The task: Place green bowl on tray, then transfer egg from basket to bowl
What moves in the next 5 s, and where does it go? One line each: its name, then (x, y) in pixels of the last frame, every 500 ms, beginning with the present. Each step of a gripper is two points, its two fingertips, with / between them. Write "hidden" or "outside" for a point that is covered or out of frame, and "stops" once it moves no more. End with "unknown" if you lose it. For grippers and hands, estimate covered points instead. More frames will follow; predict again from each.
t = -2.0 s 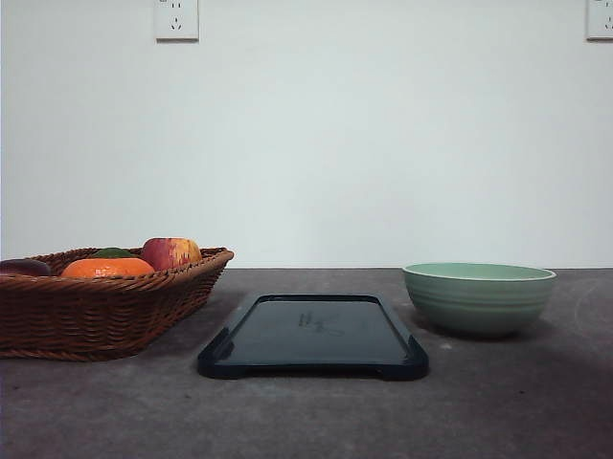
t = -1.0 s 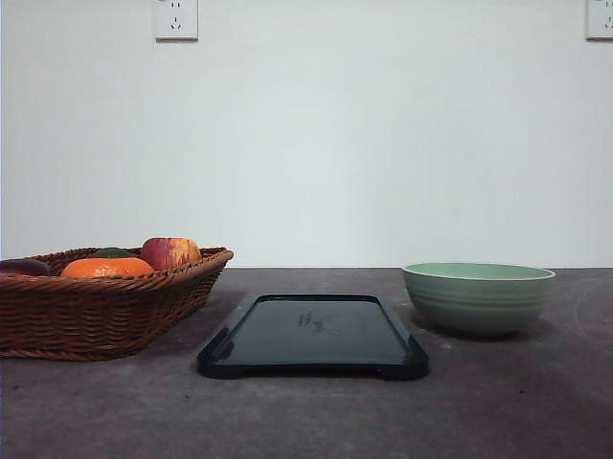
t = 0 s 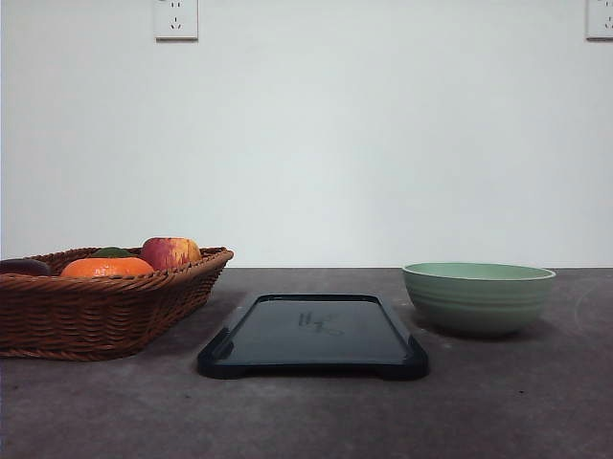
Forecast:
green bowl: (479, 298) (479, 298) (479, 298) (479, 298) (476, 285) (455, 248) (351, 182) (314, 253) (311, 286) (311, 292) (311, 293)
robot's right gripper: outside (611, 139)/outside (570, 154)/(610, 169) (527, 218)/(562, 230) (541, 289)/(543, 290) (514, 248)/(514, 248) (405, 165)/(405, 165) (360, 243)/(360, 243) (361, 277)/(362, 277) (353, 273)/(372, 276) (358, 165)/(377, 170)

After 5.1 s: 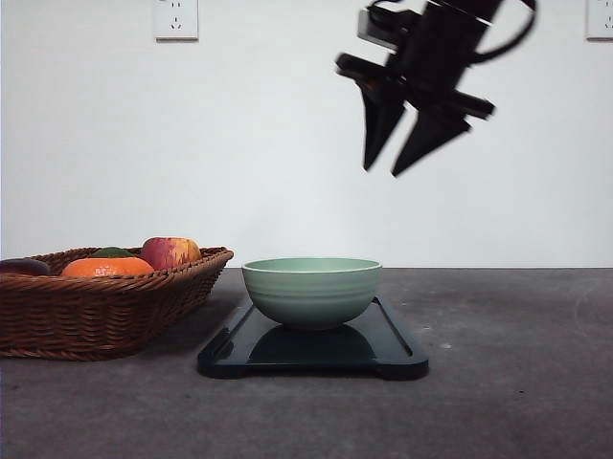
robot's left gripper: outside outside (55, 131)/(94, 114) (91, 202)/(126, 196) (96, 253)/(137, 250) (101, 273)/(141, 270) (98, 289)/(138, 287) (101, 296)/(129, 295) (104, 296)/(126, 295) (106, 227)/(127, 225) (197, 169)/(218, 163)
robot's right gripper: (368, 175)/(388, 179) (473, 160)/(495, 165) (493, 136)/(516, 141) (493, 136)/(516, 141) (494, 137)/(517, 142) stops

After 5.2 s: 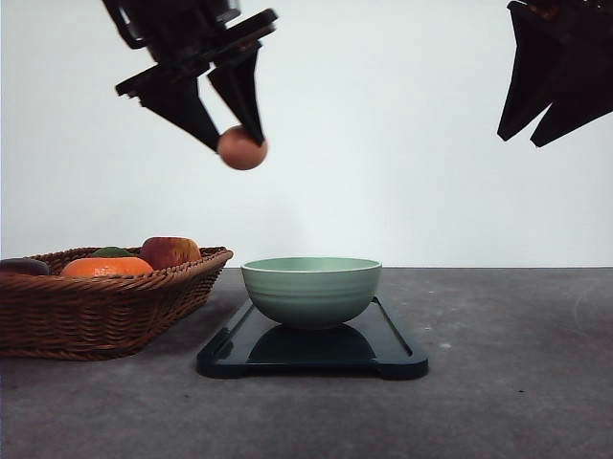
brown egg: (242, 148) (284, 176) (297, 245) hidden hidden hidden hidden hidden hidden hidden hidden
robot's left gripper: (237, 152)/(258, 144) (277, 181)/(298, 174) (294, 259)/(317, 255) (301, 301)/(324, 298) (301, 300)/(337, 294) (294, 175)/(328, 162) (170, 103)/(206, 89) (6, 146)/(50, 131) (25, 133)/(25, 133) (6, 121)/(6, 121) outside
robot's right gripper: (497, 140)/(520, 145) (497, 140)/(520, 145) (497, 140)/(520, 145) (497, 140)/(521, 145) (501, 144)/(525, 150) (502, 145)/(525, 150) (502, 145)/(526, 150) (504, 147)/(527, 153) (506, 144)/(507, 144) stops

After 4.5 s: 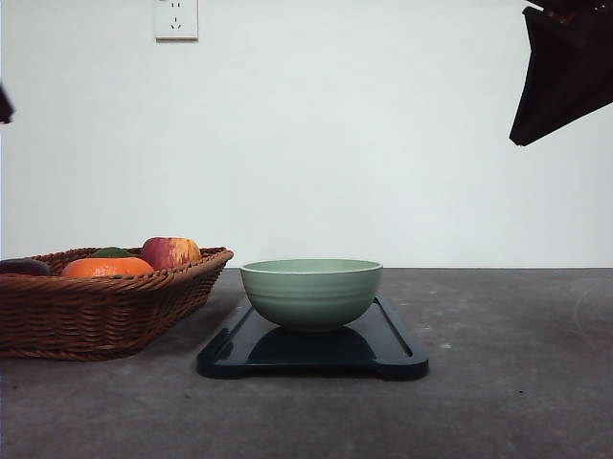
robot's left gripper: (6, 121)/(6, 121) outside outside stops
robot's right gripper: (506, 144)/(507, 144) (506, 144)/(507, 144) (506, 144)/(507, 144) (517, 132)/(518, 132) outside outside stops

